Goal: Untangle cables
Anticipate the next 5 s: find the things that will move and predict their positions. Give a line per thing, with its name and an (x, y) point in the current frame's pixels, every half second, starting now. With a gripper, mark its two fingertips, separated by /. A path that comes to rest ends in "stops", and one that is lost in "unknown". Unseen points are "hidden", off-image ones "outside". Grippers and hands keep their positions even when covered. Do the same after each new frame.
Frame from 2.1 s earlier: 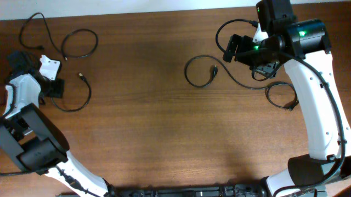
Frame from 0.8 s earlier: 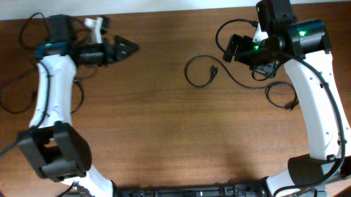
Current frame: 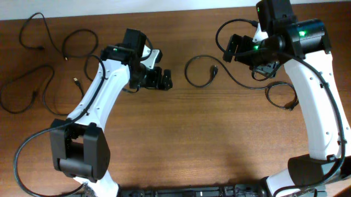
black looped cable: (242, 84) (242, 84) (242, 84) (242, 84) (242, 84) (193, 78) (162, 75) stops
robot's left gripper: (148, 84)/(171, 85) (144, 84)/(169, 85) (144, 84)/(169, 85) (144, 84)/(168, 85) (144, 84)/(168, 85) (144, 84)/(168, 85) (139, 84)/(164, 83) (160, 79)/(184, 81) (161, 83)/(173, 84) (173, 83)/(186, 85) (179, 91)/(179, 91)
robot's right gripper: (225, 56)/(253, 68) (268, 58)/(295, 74) (258, 65)/(284, 79) (255, 74)/(274, 85) (252, 82)/(268, 92) (233, 76)/(233, 76) (180, 59)/(182, 59) (238, 54)/(260, 69) (246, 54)/(266, 70) stops

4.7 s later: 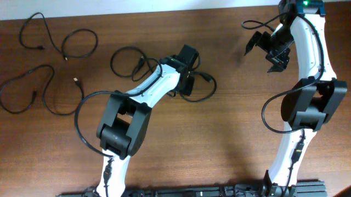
black looped cable: (163, 77) (163, 78) (135, 71) (90, 88) (126, 93) (127, 97) (127, 107) (115, 114) (63, 132) (38, 140) (37, 139)
robot's left gripper: (176, 87)/(187, 89) (177, 89)/(177, 89) (127, 74)/(127, 74) (65, 107)/(65, 107) (112, 93)/(112, 93) (122, 90)/(124, 90) (106, 93)/(129, 94) (123, 102)/(123, 102) (41, 123)/(41, 123) outside (16, 133)/(26, 119)

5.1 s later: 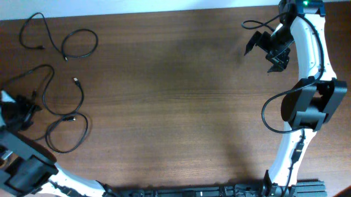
black looped cable: (37, 138) (42, 146) (44, 150) stops
robot's left gripper: (32, 121)/(40, 110) (58, 123)/(58, 123) (59, 106)/(59, 106) (135, 82)/(160, 85) (130, 72)/(156, 78) stops
robot's right gripper: (246, 54)/(266, 70) (246, 54)/(266, 70) (246, 54)/(266, 70) (218, 62)/(243, 70) (222, 113)/(254, 96) (227, 123)/(259, 109) (249, 107)/(283, 96) (240, 107)/(270, 94) (241, 111)/(272, 99) (242, 108)/(273, 97) (240, 109)/(269, 100)

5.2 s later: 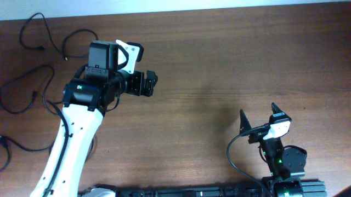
robot's left gripper: (129, 72)/(156, 78) (129, 72)/(156, 78) (129, 72)/(156, 78) (129, 72)/(156, 78) (124, 83)/(152, 88) (90, 123)/(121, 122) (96, 115)/(128, 120) (94, 115)/(123, 114) (92, 116)/(122, 115) (88, 117)/(118, 114) (89, 117)/(118, 114)

